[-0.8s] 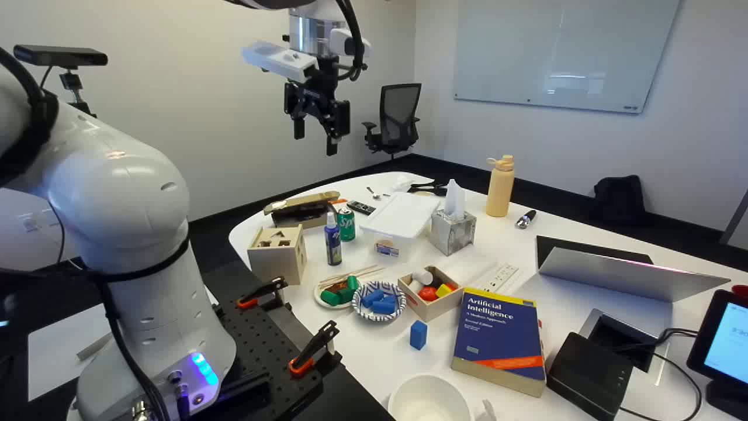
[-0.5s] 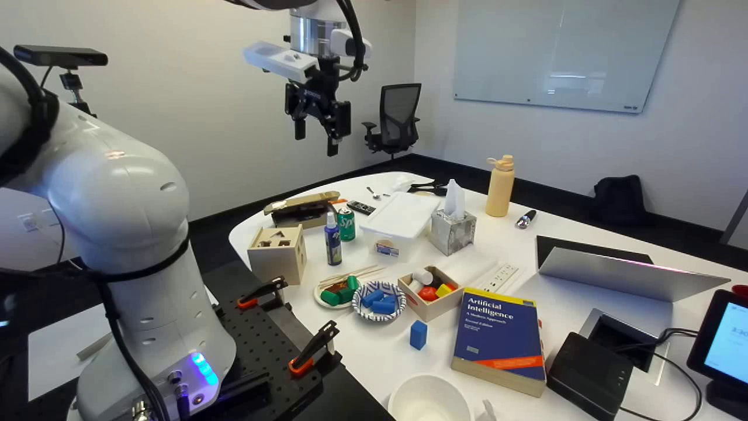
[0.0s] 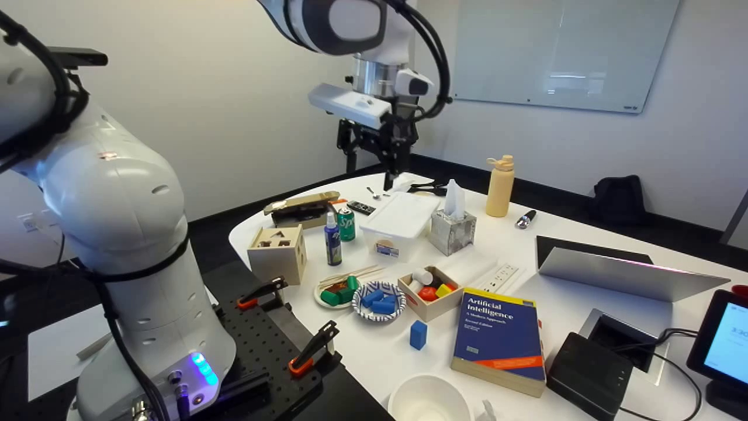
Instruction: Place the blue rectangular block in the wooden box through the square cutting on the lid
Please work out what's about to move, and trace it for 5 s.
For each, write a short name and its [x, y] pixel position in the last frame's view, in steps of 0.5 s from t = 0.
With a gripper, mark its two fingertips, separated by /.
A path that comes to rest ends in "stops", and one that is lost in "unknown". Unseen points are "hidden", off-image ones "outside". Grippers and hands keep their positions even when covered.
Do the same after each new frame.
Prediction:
blue rectangular block: [418, 334] [418, 334] [418, 334] [418, 334] [418, 334] [418, 334] [418, 334] [418, 322] [417, 301] [369, 255] [323, 219]
gripper: [388, 188]/[354, 173] [416, 272]/[380, 250] [430, 316]/[397, 294] [434, 328]/[403, 306] [429, 337]/[399, 316] [433, 343]/[403, 322] [431, 343]/[410, 328] [427, 339]/[416, 332] [425, 307]/[413, 302] [381, 248]/[369, 244] [328, 220]/[316, 217]

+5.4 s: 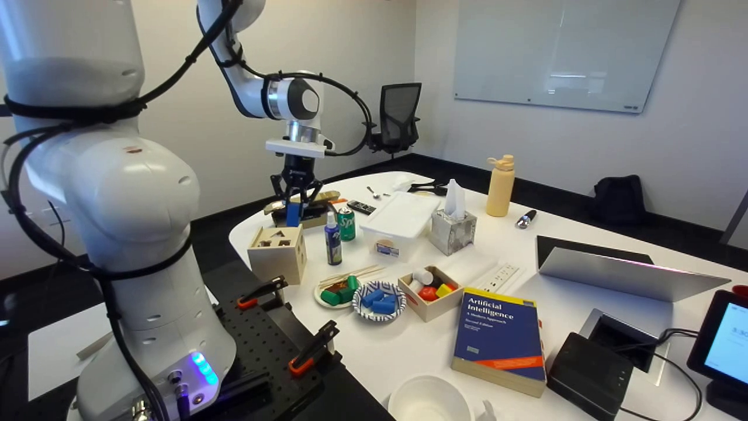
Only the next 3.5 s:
blue rectangular block: [293, 214] [281, 219] [282, 227] [283, 231] [284, 233] [285, 236] [286, 243] [286, 250]
gripper: [300, 216]/[288, 214] [288, 221]/[277, 219] [288, 228]/[277, 227] [289, 233]/[278, 231] [290, 236]/[279, 235] [292, 237]/[281, 236] [293, 238]/[279, 237] [300, 234]/[272, 232]

